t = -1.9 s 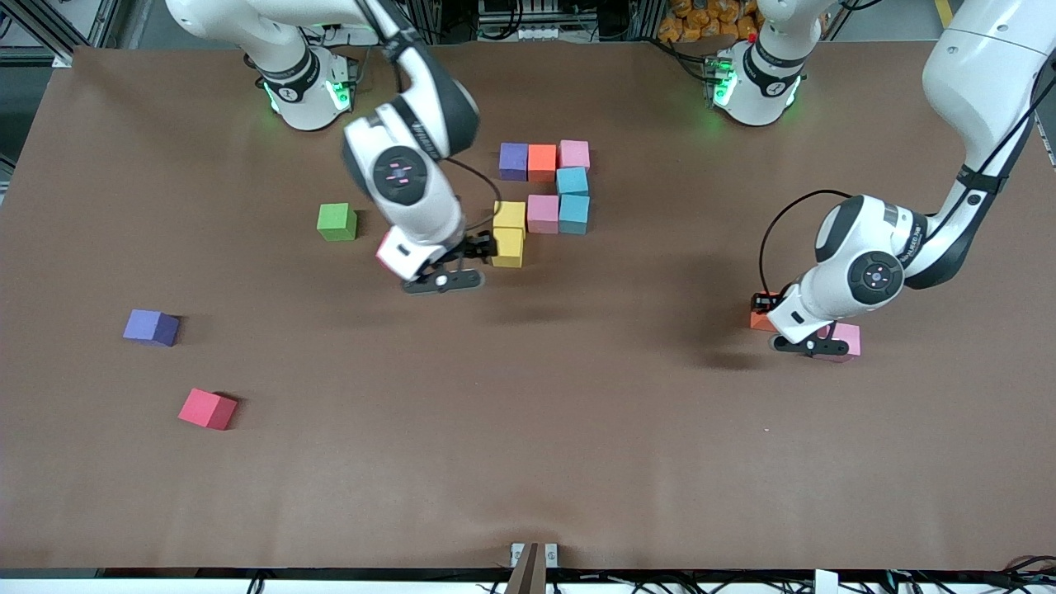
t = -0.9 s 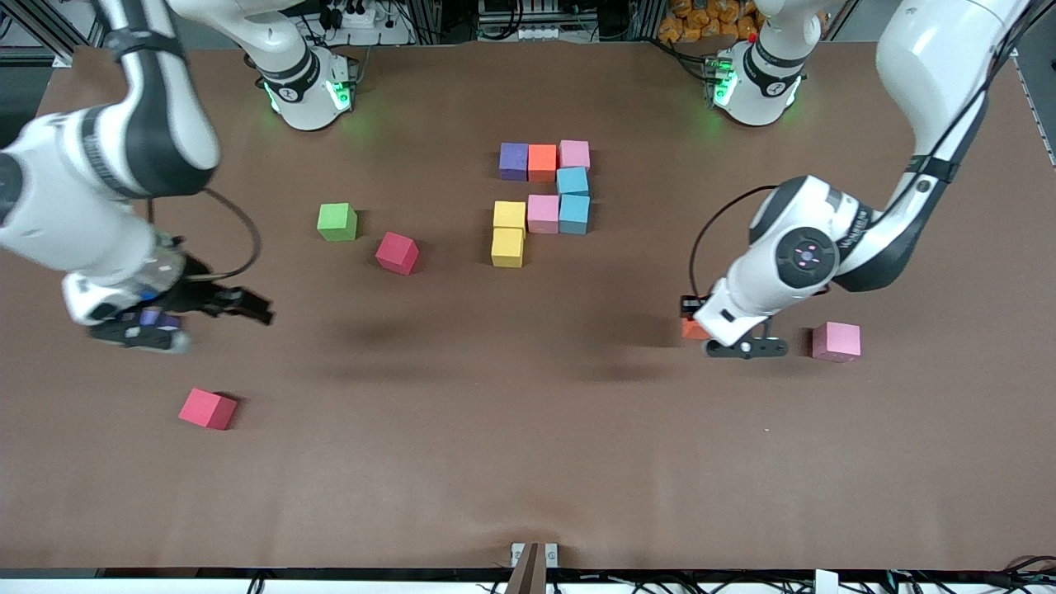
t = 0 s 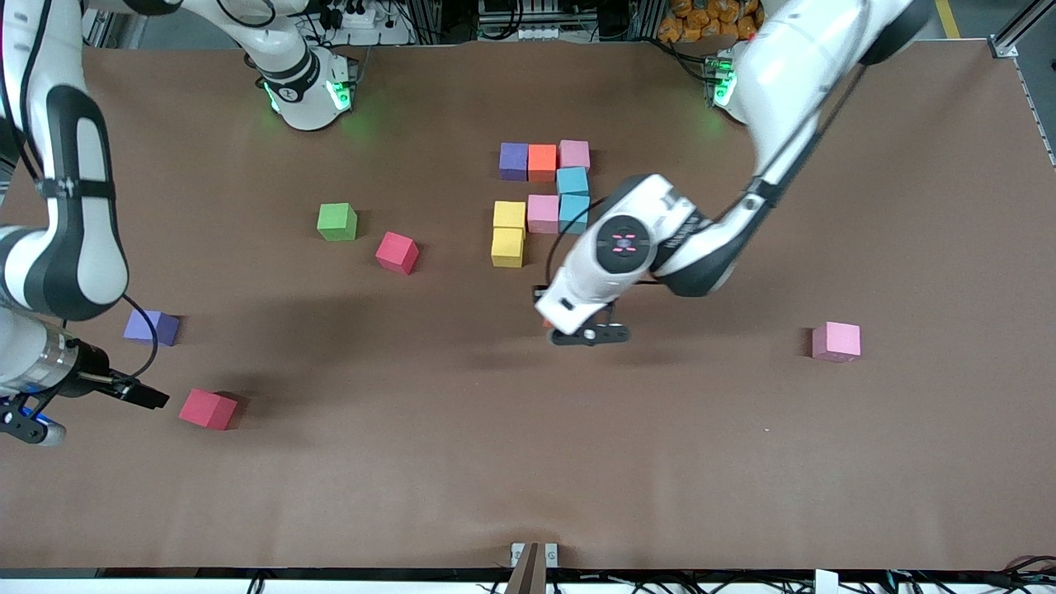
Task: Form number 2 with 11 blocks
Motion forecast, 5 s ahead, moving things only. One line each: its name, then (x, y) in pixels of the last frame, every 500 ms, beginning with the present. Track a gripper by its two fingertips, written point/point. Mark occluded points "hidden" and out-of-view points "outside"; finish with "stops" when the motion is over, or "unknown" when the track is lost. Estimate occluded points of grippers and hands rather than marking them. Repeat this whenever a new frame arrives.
orange block: (558, 314) hidden (520, 290) (519, 289) (515, 284) (513, 282) (511, 279) stops
robot's left gripper: (552, 306)/(580, 304) (519, 297)/(546, 297) (506, 284)/(532, 284) (504, 280)/(529, 280) (500, 276)/(525, 276) stops
robot's right gripper: (120, 381)/(162, 401) (140, 392)/(180, 410) (148, 396)/(188, 413) (157, 395)/(196, 412) (172, 395)/(209, 414) (180, 394)/(216, 412) (181, 400)/(217, 417) (179, 403)/(215, 419) (181, 404)/(217, 421) (189, 406)/(222, 421) (194, 407)/(223, 420)

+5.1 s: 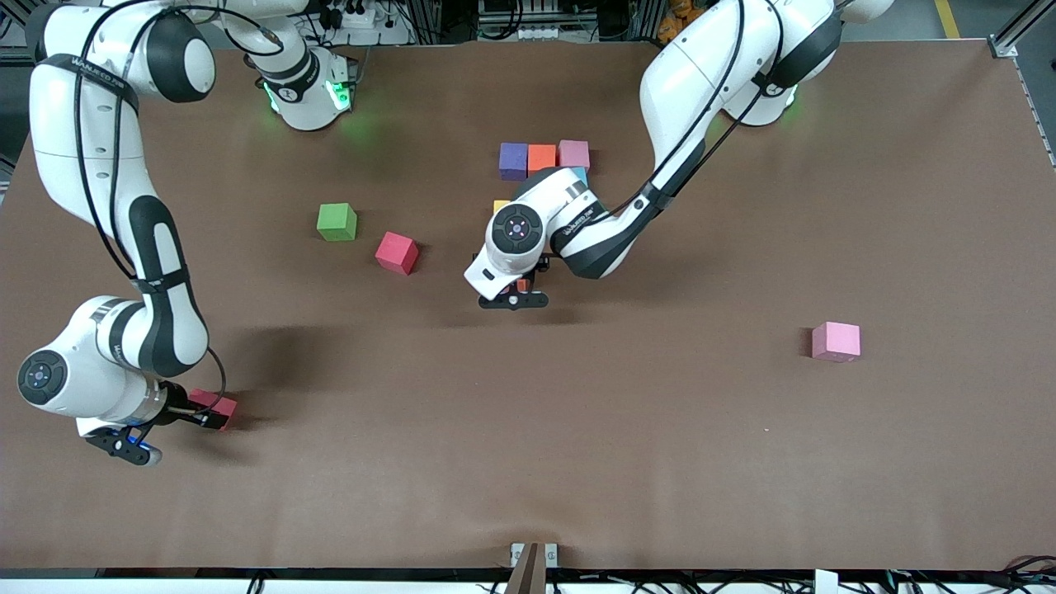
red block: (208, 409) (208, 409) (210, 419) (255, 410) (301, 400) (382, 370) hidden (526, 285) (534, 278) (543, 270) (543, 264)
robot's left gripper: (492, 270)/(525, 269) (485, 270)/(528, 269) (516, 280)/(565, 275) (676, 316)/(729, 311) (799, 328)/(849, 329) (813, 338)/(860, 340) (822, 336)/(869, 338) (818, 334)/(864, 337) (819, 334)/(862, 338) (829, 337)/(861, 340) (818, 342)/(849, 346)
robot's right gripper: (194, 408)/(222, 420) (197, 410)/(220, 420) (192, 422)/(217, 431) (202, 427)/(233, 427) (272, 413)/(304, 405) (369, 381)/(399, 366) (454, 337)/(478, 317) (510, 303)/(527, 280) (534, 293)/(543, 268) (548, 279)/(552, 254) (553, 270)/(556, 245)

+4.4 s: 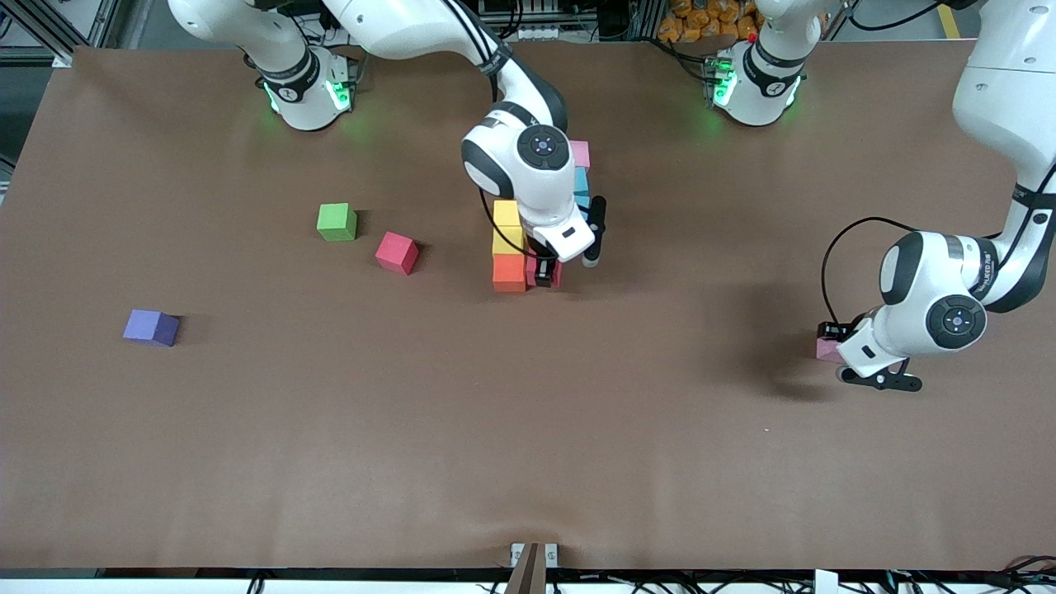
pink block: (838, 343) (831, 335) (823, 326) (812, 312) (799, 298) (768, 288) (764, 286) (764, 285) (764, 285) (749, 277) (734, 269)
robot's left gripper: (827, 336)/(862, 340) (822, 341)/(852, 345) (812, 322)/(845, 324) (810, 297)/(845, 294) (789, 291)/(822, 286) (757, 281)/(788, 271) (754, 280)/(784, 269) (754, 280)/(784, 269) (754, 280)/(784, 269) (751, 281)/(779, 267) (728, 276)/(751, 256)

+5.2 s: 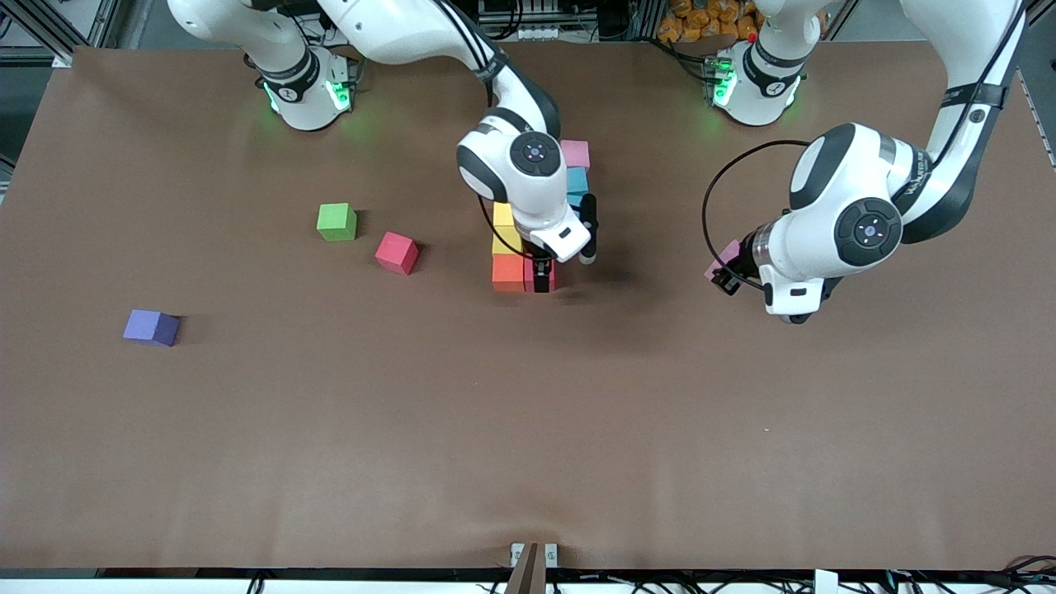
pink block: (728, 266) (686, 264) (645, 262) (609, 262) (591, 266) (583, 267) (578, 269) (575, 271) stops
robot's left gripper: (718, 275)/(738, 251) (687, 285)/(695, 257) (643, 281)/(643, 254) (601, 274)/(601, 247) (584, 278)/(584, 250) (575, 280)/(576, 253) (572, 282)/(572, 255) (567, 285)/(566, 259) (565, 285)/(564, 259) (565, 293)/(565, 252) (558, 290)/(558, 248)
robot's right gripper: (542, 287)/(544, 248) (482, 305)/(494, 262) (400, 339)/(426, 296) (316, 365)/(359, 326) (269, 380)/(325, 354) (190, 374)/(248, 377) (100, 326)/(159, 337) (51, 276)/(113, 286) (38, 250)/(102, 258) (56, 245)/(119, 251) (67, 245)/(131, 250)

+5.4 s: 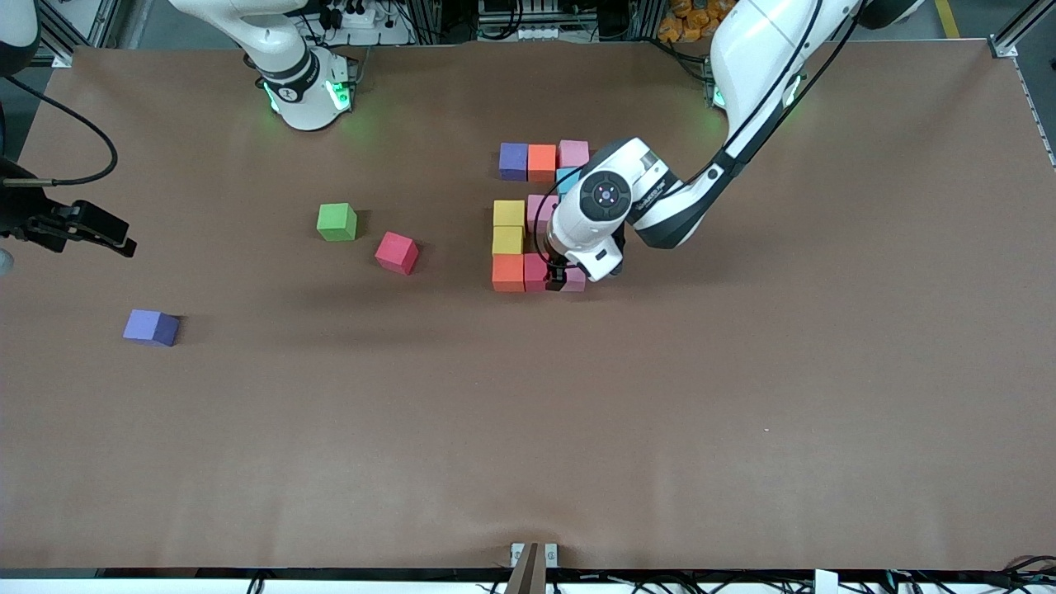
robot's left gripper: (548, 279)/(550, 237) (553, 273)/(563, 231) (578, 295)/(599, 256) (618, 320)/(649, 284) (661, 328)/(703, 299) (734, 310)/(791, 293) (835, 252)/(901, 243) (900, 211)/(971, 208) stops
robot's right gripper: (68, 247)/(132, 251) (72, 252)/(136, 256) (72, 252)/(136, 256) (69, 252)/(135, 255) (62, 249)/(129, 252) (57, 247)/(125, 250) (57, 239)/(124, 242) (41, 230)/(110, 234) (34, 227)/(103, 233) stops

